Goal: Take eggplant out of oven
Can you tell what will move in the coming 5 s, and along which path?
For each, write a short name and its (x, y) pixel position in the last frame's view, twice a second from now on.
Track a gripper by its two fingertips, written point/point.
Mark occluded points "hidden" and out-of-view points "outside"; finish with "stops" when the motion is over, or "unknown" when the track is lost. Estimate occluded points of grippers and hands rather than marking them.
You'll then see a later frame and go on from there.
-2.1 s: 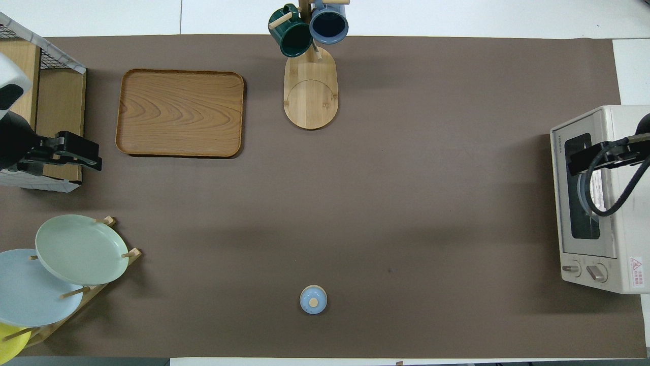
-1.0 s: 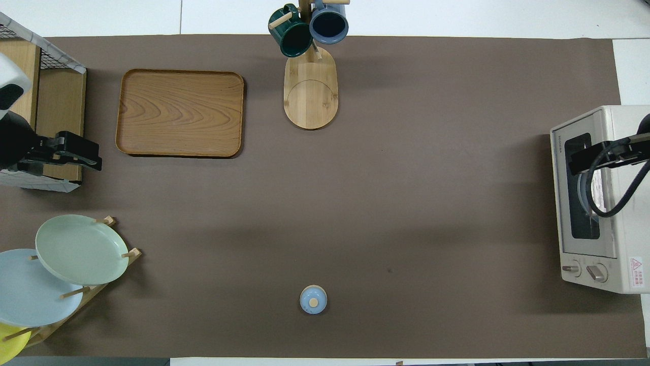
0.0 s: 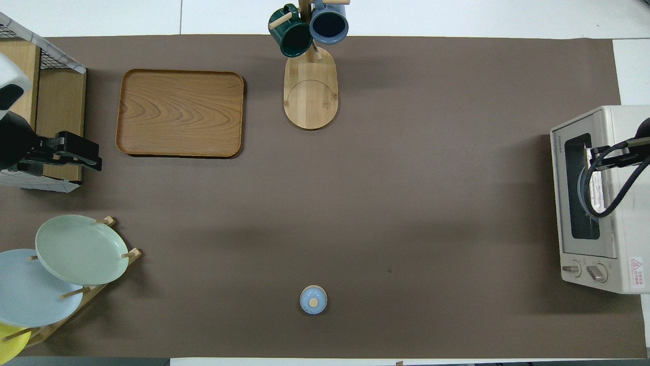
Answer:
toaster oven door: (583, 185) (583, 185) (583, 185) (583, 185) (583, 185) (582, 185) (568, 185) (560, 186) (547, 187) (536, 189) (530, 190)
robot's left gripper: (94, 163)/(39, 168) (94, 163)/(38, 168) (91, 163)/(35, 168) (112, 163)/(59, 168) (144, 169)/(95, 173) (154, 175)/(106, 178) stops
robot's right gripper: (596, 164)/(596, 164) (597, 174)/(597, 174) (596, 181)/(596, 181) (593, 184)/(593, 184) (598, 185)/(598, 185) (597, 185)/(596, 185) (562, 180)/(562, 180) (547, 179)/(547, 179) (523, 180)/(523, 180) (502, 178)/(502, 179) (491, 180)/(491, 180)

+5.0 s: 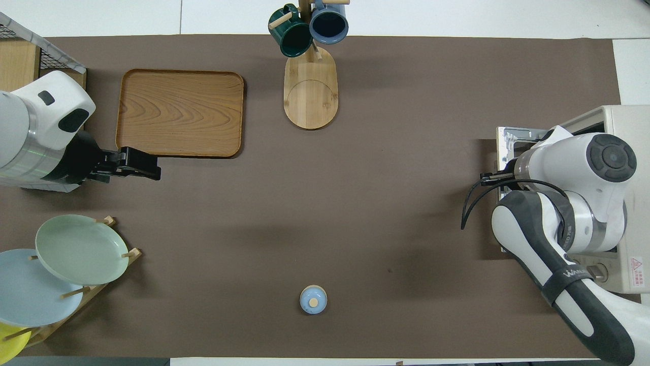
light blue plate: hidden (608, 189) (608, 189) (595, 188) (582, 187) (580, 186) (570, 182) (529, 179) (457, 186) (375, 196) (323, 204)
dark purple eggplant: hidden hidden hidden hidden (581, 183) (584, 182) (573, 178) (560, 172) hidden (376, 193) (333, 203)
robot's left gripper: (155, 172)/(107, 175) (155, 171)/(107, 175) (156, 167)/(109, 172) (156, 167)/(109, 172) (157, 167)/(110, 172) (165, 170)/(118, 173) (167, 170)/(119, 173) (164, 168)/(117, 172) (162, 166)/(114, 170) (158, 161)/(110, 166) (154, 156)/(107, 162)
robot's right gripper: (492, 180)/(491, 180) (484, 180)/(484, 180) (497, 165)/(494, 165) (550, 178)/(536, 178) (543, 186)/(530, 186) (545, 191)/(540, 191) (538, 190)/(537, 190) (493, 181)/(491, 182) (422, 189)/(421, 189) (338, 202)/(337, 202) (280, 207)/(278, 207)

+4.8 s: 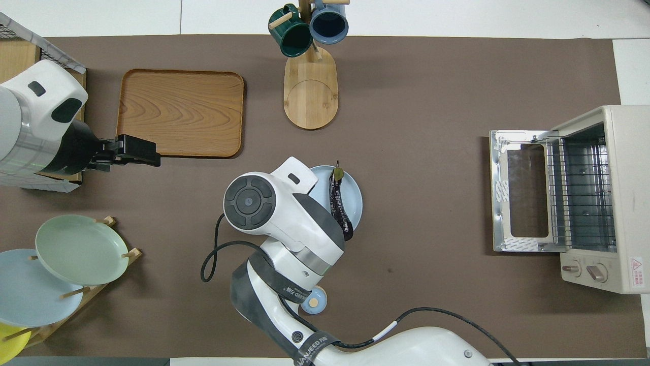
toaster oven door: (526, 191) (526, 191) (526, 191) (526, 191) (526, 191) (526, 191) (526, 191) (526, 191) (526, 191) (532, 190) (554, 186)
dark purple eggplant: (339, 202) (321, 203) hidden (308, 203) (308, 203) (308, 203) (308, 203) (308, 203) (308, 203) (301, 194) (255, 150)
robot's left gripper: (154, 158)/(107, 164) (154, 155)/(107, 161) (156, 154)/(109, 161) (226, 162)/(181, 165) (295, 184)/(256, 180) (310, 209)/(273, 203) (322, 214)/(286, 209) (324, 216)/(290, 210) (325, 219)/(294, 214) (316, 214)/(300, 212) (264, 156)/(247, 157)
robot's right gripper: (291, 208)/(290, 208) (283, 207)/(276, 207) (335, 177)/(328, 177) (415, 165)/(414, 165) (456, 177)/(456, 177) (466, 186)/(466, 186) (477, 189)/(476, 189) (481, 190)/(481, 190) (487, 190)/(487, 190) (493, 189)/(492, 189) (540, 184)/(540, 184)

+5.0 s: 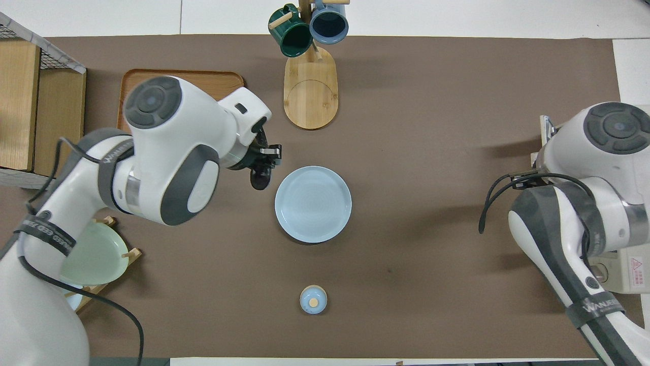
toaster oven door: (552, 186) (572, 185) (581, 185) stops
dark purple eggplant: (259, 153) (195, 112) (177, 97) (181, 97) (188, 97) stops
robot's left gripper: (271, 160)/(253, 161) (192, 116)/(175, 119) (188, 104)/(173, 105) (189, 108)/(175, 108) (193, 107)/(160, 107) (145, 96)/(102, 96) (96, 142)/(42, 140) (100, 175)/(47, 178) (73, 175)/(16, 179) (84, 177)/(27, 182) (84, 177)/(27, 182)
robot's right gripper: (536, 185)/(536, 185) (577, 183)/(577, 183) (589, 193)/(589, 194) (575, 185)/(568, 186) (588, 185)/(558, 188) (601, 181)/(549, 187) (610, 181)/(557, 186) (620, 173)/(566, 177) (627, 172)/(573, 176) stops

